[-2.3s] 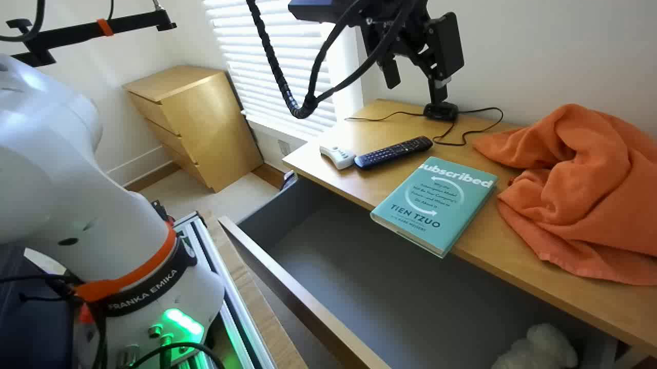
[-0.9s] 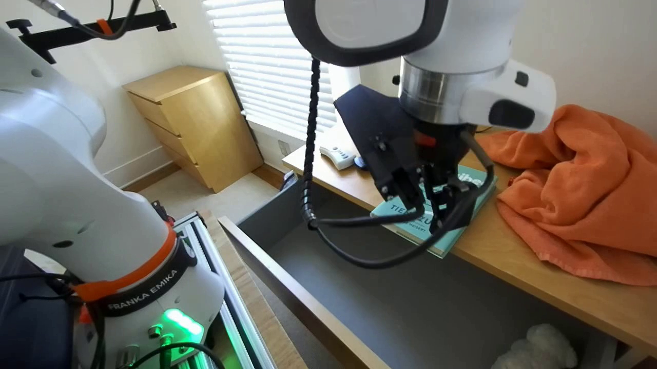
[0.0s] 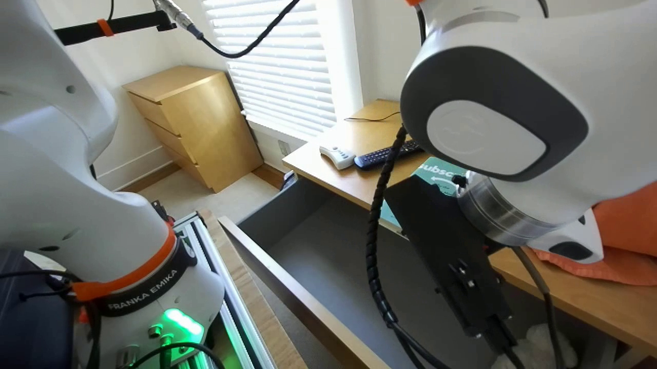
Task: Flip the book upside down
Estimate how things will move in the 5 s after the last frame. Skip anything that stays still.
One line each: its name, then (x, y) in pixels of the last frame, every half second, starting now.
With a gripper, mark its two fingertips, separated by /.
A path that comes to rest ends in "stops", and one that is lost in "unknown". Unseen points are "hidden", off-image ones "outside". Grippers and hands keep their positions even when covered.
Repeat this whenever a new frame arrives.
teal hardcover book: (436, 201) (436, 201) (436, 200) (435, 199) (434, 198) (435, 198) (435, 196) (434, 189) (437, 183) (446, 178) (456, 173)
gripper: (438, 287)/(406, 236) (449, 289)/(417, 242) (453, 287)/(422, 241) (436, 255)/(410, 214) (431, 261)/(408, 220) (423, 256)/(407, 223) (417, 244)/(409, 226) (416, 236)/(409, 220) (428, 223)/(417, 208) (460, 204)/(443, 192) (475, 190)/(455, 183)

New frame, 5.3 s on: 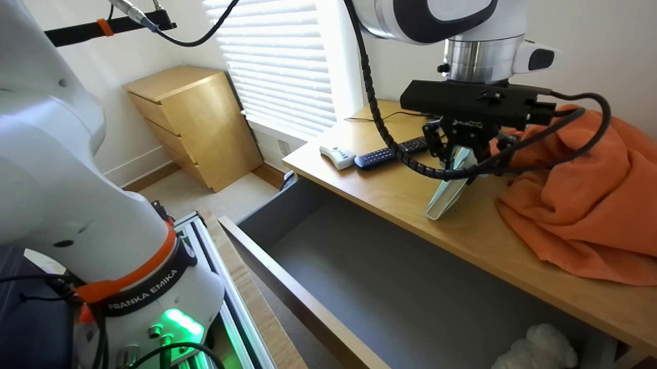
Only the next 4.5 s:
teal hardcover book: (461, 170) (461, 168) (461, 166) (454, 165) (452, 166) (449, 172) (447, 177) (447, 182) (449, 188) (451, 193)
gripper: (470, 186)/(450, 180) (477, 184)/(456, 180) (473, 172)/(452, 171) (456, 171)/(437, 170) (440, 175)/(424, 173) (425, 183)/(410, 181) (423, 187)/(406, 185) (429, 190)/(393, 186) (435, 178)/(398, 174) (449, 132)/(406, 131)

